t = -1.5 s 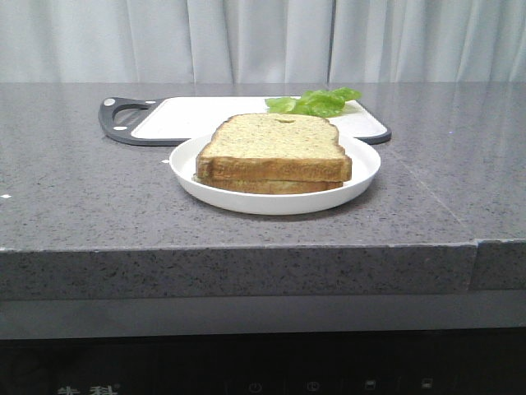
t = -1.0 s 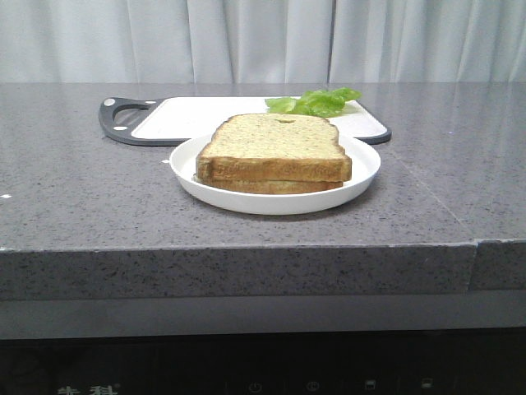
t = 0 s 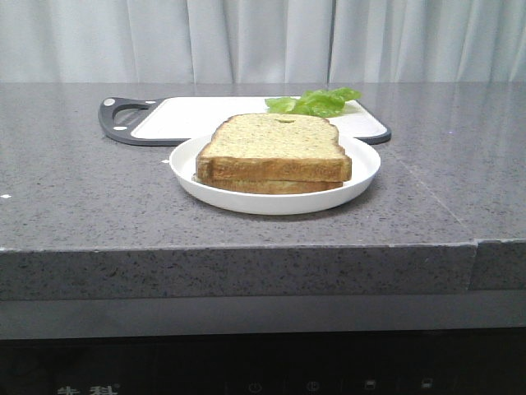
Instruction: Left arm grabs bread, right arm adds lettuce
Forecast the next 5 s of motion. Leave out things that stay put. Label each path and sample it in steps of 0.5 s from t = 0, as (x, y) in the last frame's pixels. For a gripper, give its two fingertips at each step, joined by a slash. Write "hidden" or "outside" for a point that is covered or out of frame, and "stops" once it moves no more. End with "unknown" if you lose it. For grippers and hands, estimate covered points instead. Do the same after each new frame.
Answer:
top bread slice: (275, 147) (275, 147) (275, 147) (275, 147) (275, 147) (275, 147) (275, 147) (277, 147) (277, 136) (269, 90) (175, 32)
left gripper: outside outside outside outside outside (188, 125)/(279, 109) (203, 148)/(277, 136) (223, 139)/(256, 135) (230, 124)/(251, 120) (231, 70)/(251, 63) outside

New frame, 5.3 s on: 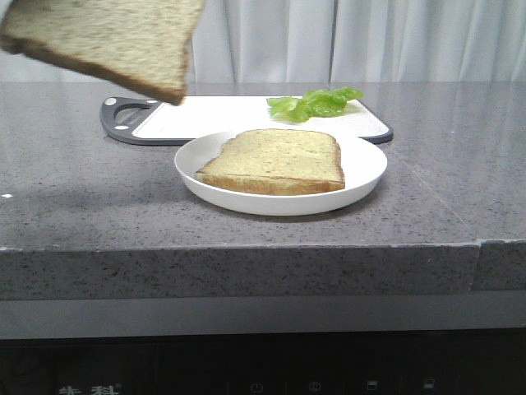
top bread slice: (107, 35) (76, 36) (45, 37) (27, 37) (27, 37) (27, 37) (27, 37) (27, 37) (27, 37) (34, 25) (161, 11)
green lettuce leaf: (314, 104) (313, 104) (313, 104) (313, 93) (314, 66) (296, 78) (275, 98) (267, 118) (264, 138) (263, 144) (263, 144)
right gripper: outside outside outside (324, 101)/(352, 89) (338, 68)/(349, 69) (329, 84)/(337, 88) (314, 110)/(322, 115) (302, 122)/(322, 119) (295, 112)/(339, 102) outside outside

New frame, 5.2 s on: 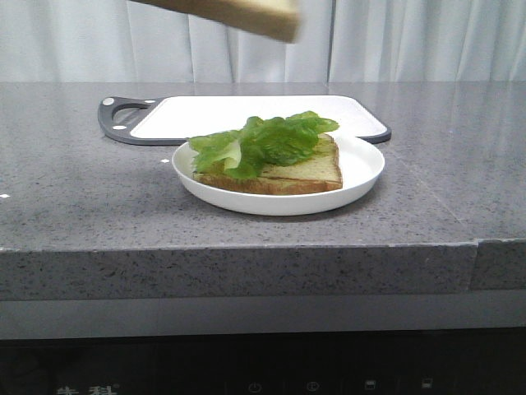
top bread slice: (226, 7) (289, 88) (273, 113) (274, 116) (274, 120) stops
green lettuce leaf: (263, 144) (263, 146) (259, 154) stops
left gripper: outside (244, 73)/(265, 60) (229, 98)/(250, 87) (201, 68)/(223, 57) (173, 38)/(196, 28) (156, 11)/(175, 6) outside outside outside outside outside

